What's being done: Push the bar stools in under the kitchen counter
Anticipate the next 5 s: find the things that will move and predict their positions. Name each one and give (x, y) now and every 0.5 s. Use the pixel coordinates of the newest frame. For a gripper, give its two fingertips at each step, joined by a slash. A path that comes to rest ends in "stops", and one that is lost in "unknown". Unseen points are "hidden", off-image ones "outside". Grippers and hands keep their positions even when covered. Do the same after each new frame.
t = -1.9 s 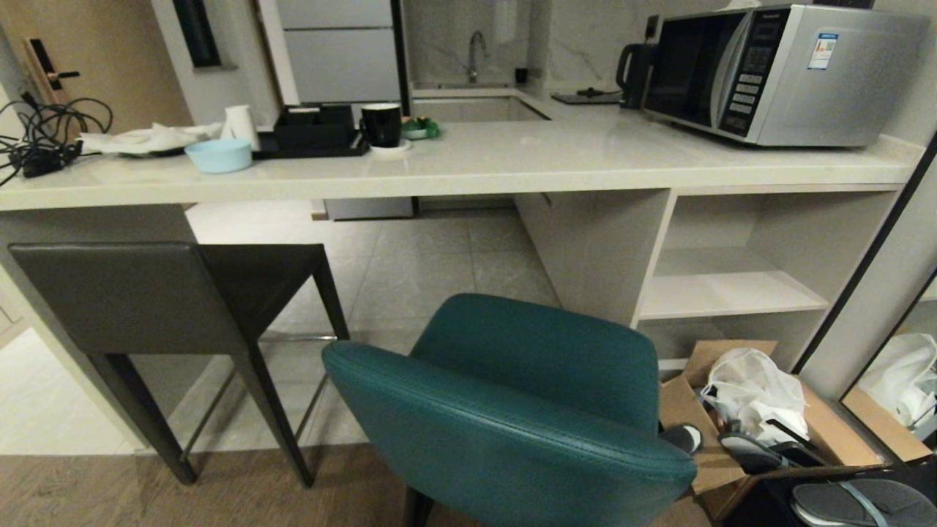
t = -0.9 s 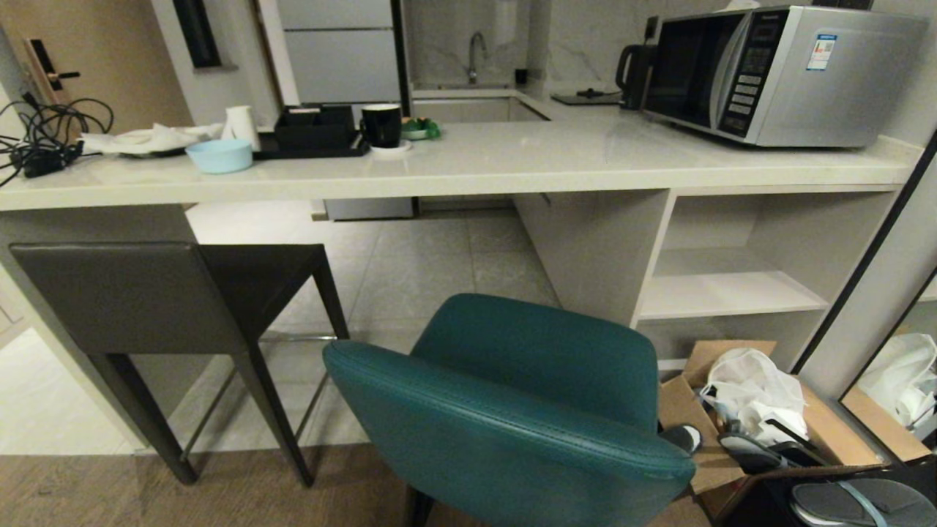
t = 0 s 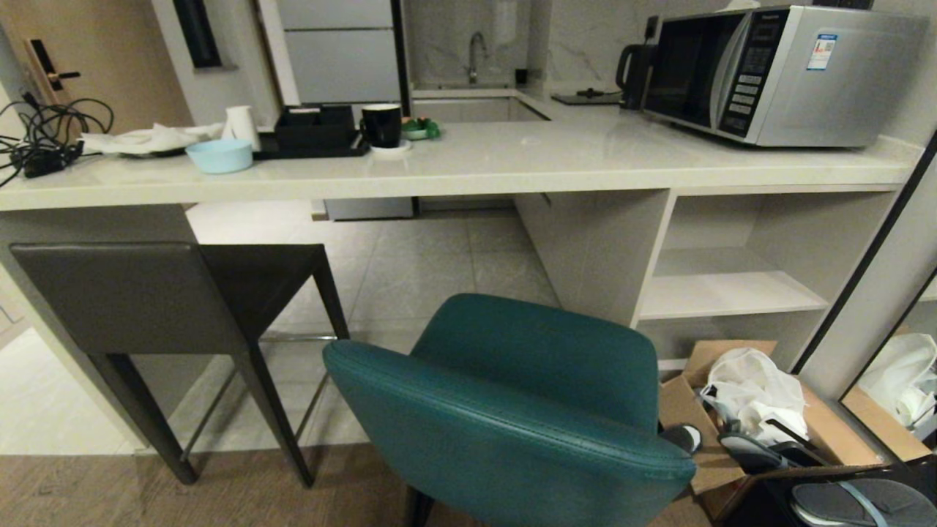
dark gray bar stool: (190, 325) (203, 313) (215, 302) (244, 299) (277, 299) (312, 299) (352, 299) (390, 299) (430, 299) (447, 303) (446, 322)

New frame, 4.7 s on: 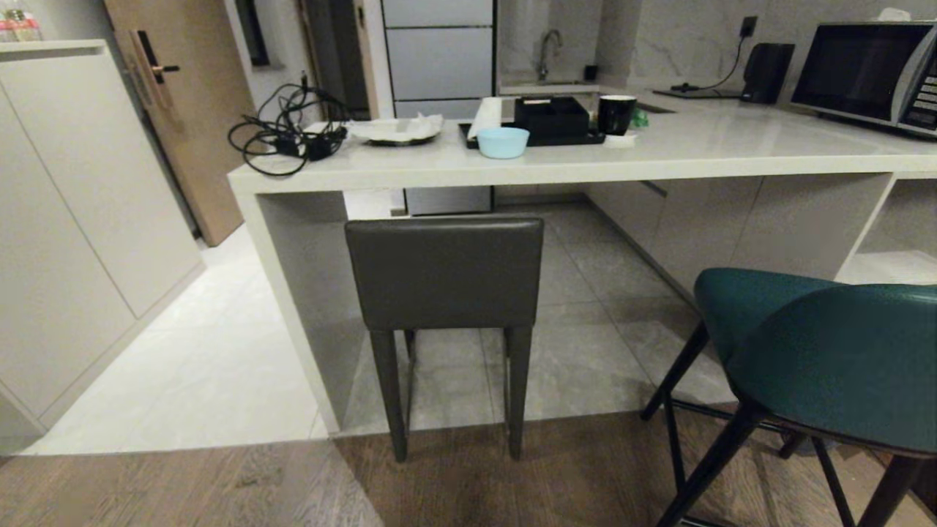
dark gray bar stool: (447, 306) (446, 335) (445, 362) (444, 384) stops

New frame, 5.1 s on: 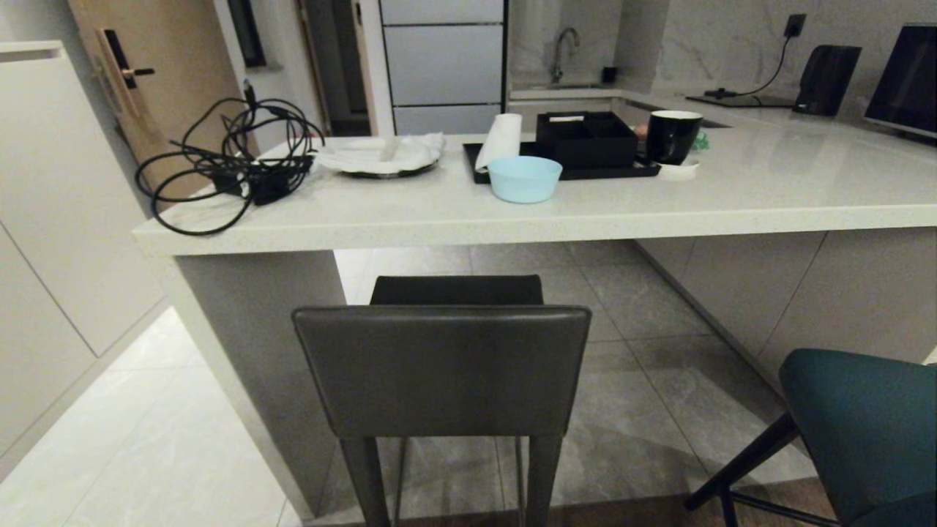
dark gray bar stool: (444, 384) (444, 384) (444, 384) (444, 384) (444, 378) (443, 367) stops

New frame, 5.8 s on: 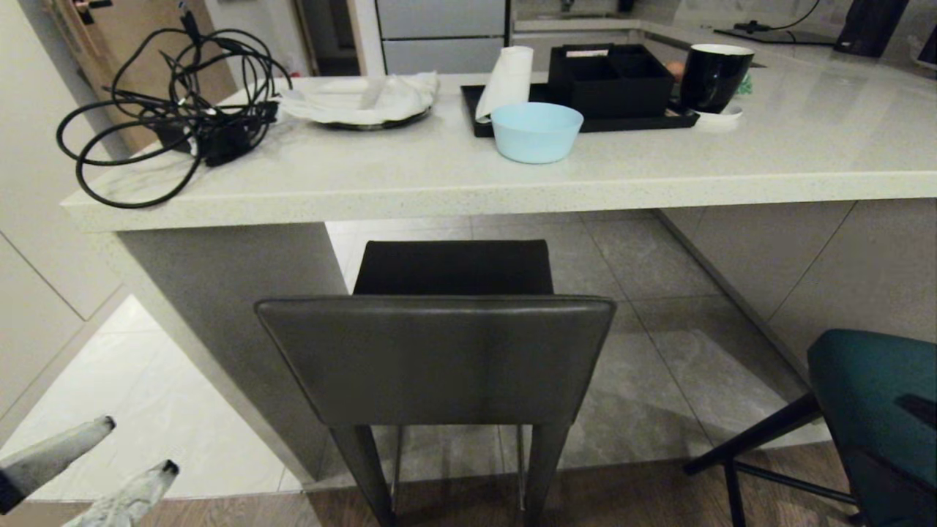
left gripper: (111, 422)/(176, 467) (154, 394)/(191, 444) (198, 367)/(207, 420) (249, 332)/(255, 378) (287, 328)/(299, 371) (299, 350)/(304, 394) (298, 368)/(302, 419) (298, 386)/(300, 444) (297, 398)/(301, 461) (300, 398)/(308, 459) (304, 397)/(316, 456)
right gripper: (896, 400)/(858, 449) (779, 378)/(746, 426) (663, 357)/(634, 403) (615, 336)/(587, 376) (595, 334)/(567, 371) (577, 346)/(546, 387) (574, 351)/(546, 388) stops

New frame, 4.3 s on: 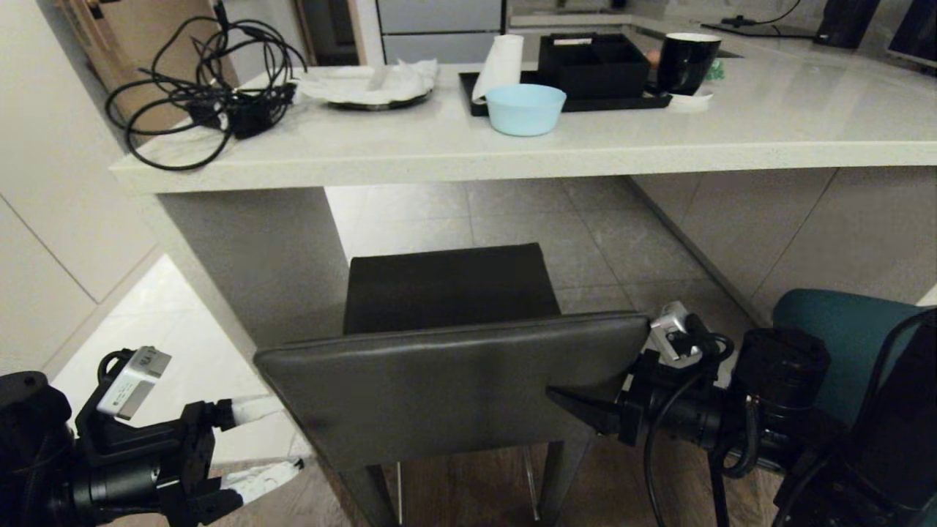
left gripper: (297, 400)/(303, 463) (303, 396)/(314, 454) (305, 399)/(318, 458) (302, 403)/(316, 466) (316, 413)/(326, 461) (346, 427)/(346, 443) (318, 407)/(328, 421) (262, 371)/(292, 395) (205, 338)/(252, 369) (143, 317)/(205, 341) (81, 295)/(157, 313)
right gripper: (572, 359)/(546, 389) (574, 357)/(547, 387) (574, 357)/(548, 388) (572, 357)/(546, 388) (568, 356)/(536, 386) (561, 352)/(521, 383) (597, 328)/(550, 355) (653, 293)/(602, 315) (694, 268)/(640, 285) outside outside

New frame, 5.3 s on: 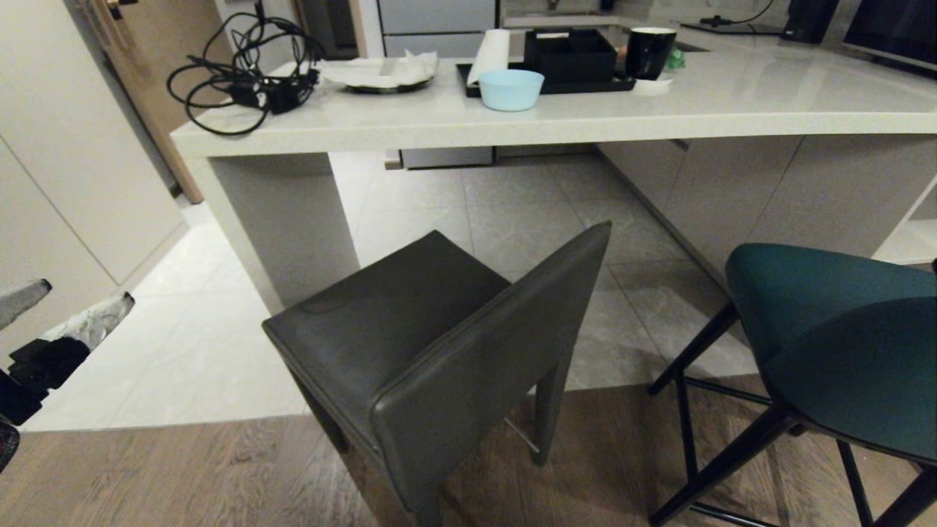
left gripper: (48, 284)/(132, 299) (3, 299)/(54, 311) outside outside outside outside outside outside outside outside outside

